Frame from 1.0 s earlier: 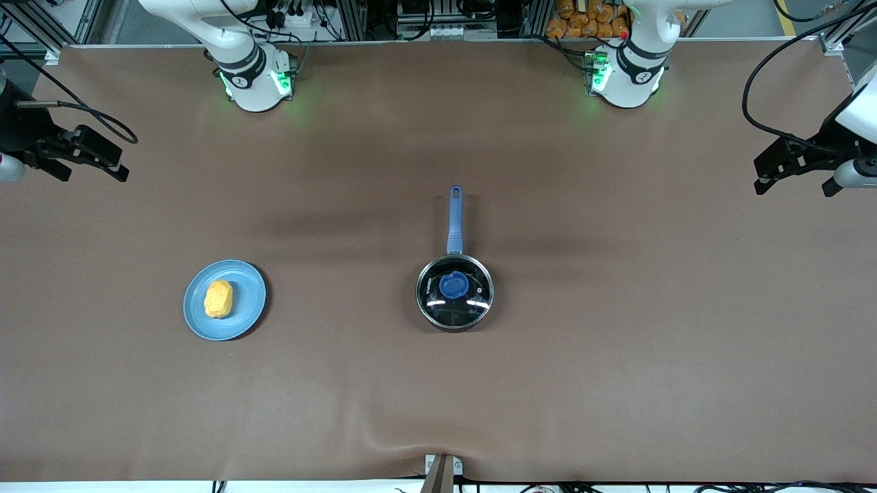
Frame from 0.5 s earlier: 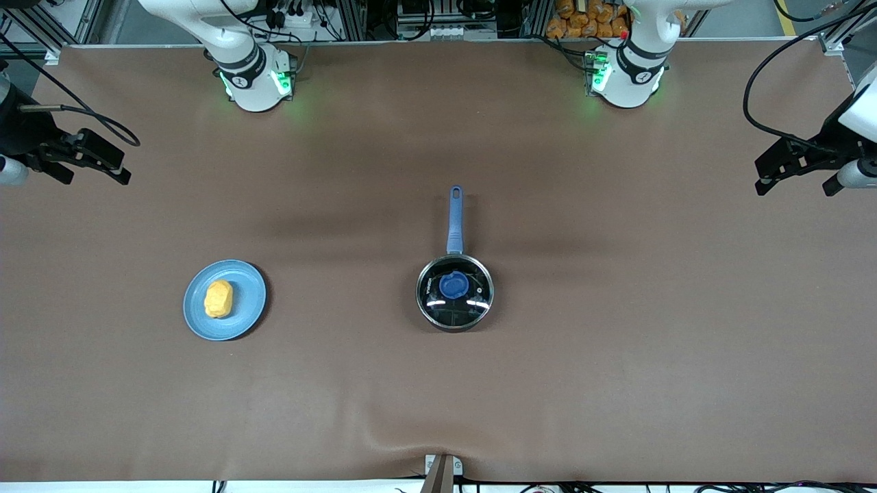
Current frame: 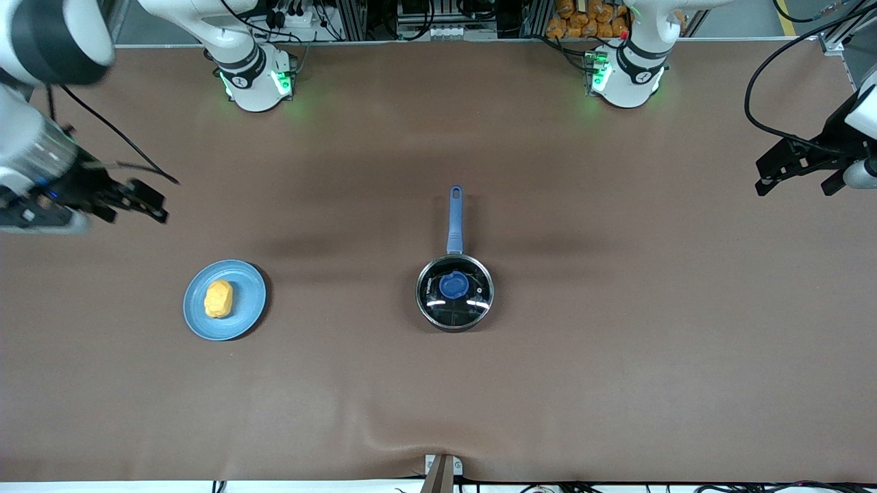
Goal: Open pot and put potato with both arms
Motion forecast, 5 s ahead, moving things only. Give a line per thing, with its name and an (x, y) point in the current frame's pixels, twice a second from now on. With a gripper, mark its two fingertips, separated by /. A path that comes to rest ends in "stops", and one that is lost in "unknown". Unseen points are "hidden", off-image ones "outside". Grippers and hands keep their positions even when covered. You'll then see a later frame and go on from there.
yellow potato: (218, 299) (218, 299) (218, 299) (218, 299) (218, 299) (218, 300) (219, 310) (245, 310) (288, 302) (338, 289) (399, 285)
glass lid with blue knob: (455, 290) (455, 290) (455, 290) (455, 290) (455, 290) (455, 290) (455, 290) (456, 291) (468, 293) (528, 291) (592, 278)
robot's left gripper: (761, 192)/(822, 191) (755, 194)/(814, 194) (647, 213)/(699, 210) (522, 251)/(568, 245) (461, 265)/(503, 259) (437, 281)/(476, 275) (435, 288)/(474, 282) (438, 291)/(467, 285) (439, 296)/(464, 290) (492, 299)/(519, 291) (581, 272)/(608, 268)
robot's right gripper: (117, 219)/(165, 219) (180, 275)/(222, 275) (203, 307)/(241, 305) (183, 308)/(220, 308) (198, 301)/(233, 300) (207, 302)/(230, 301) (209, 311)/(231, 310) (236, 308)/(259, 307) (278, 300)/(302, 302) (321, 288)/(345, 292) (389, 282)/(414, 285)

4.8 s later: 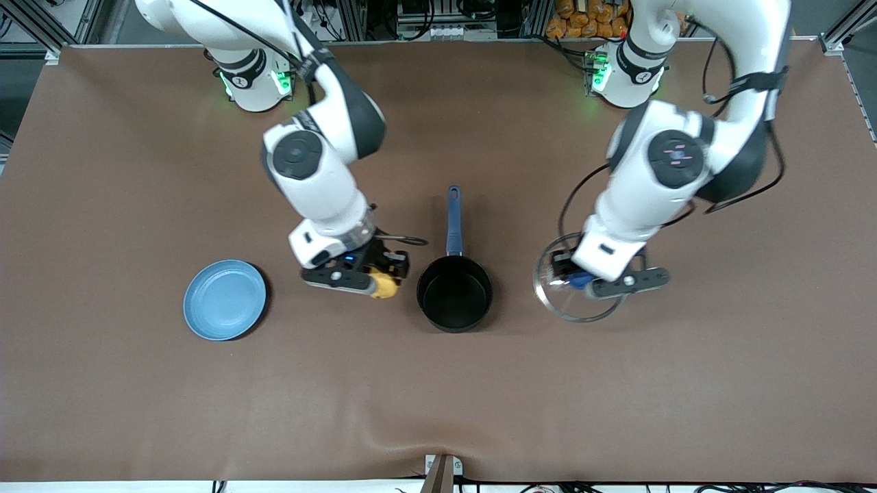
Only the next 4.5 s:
yellow potato: (384, 282) (432, 292) (451, 299) (456, 298) stops
glass lid with blue knob: (580, 279) (617, 277) (630, 286) (624, 294) (614, 299) stops
robot's left gripper: (559, 280)/(586, 274) (599, 276)/(625, 273) (616, 286)/(640, 285) (608, 295)/(631, 294) (604, 295)/(635, 294) (612, 292)/(647, 291) (650, 262)/(692, 261) (694, 205)/(749, 203) (722, 184)/(782, 182) (735, 187)/(795, 183)
robot's right gripper: (371, 278)/(396, 282) (420, 290)/(445, 291) (440, 299)/(463, 298) (445, 299)/(467, 297) (447, 300)/(469, 298) (437, 304)/(474, 301) (413, 296)/(455, 296) (294, 299)/(343, 303) (158, 272)/(211, 279) (100, 228)/(149, 234)

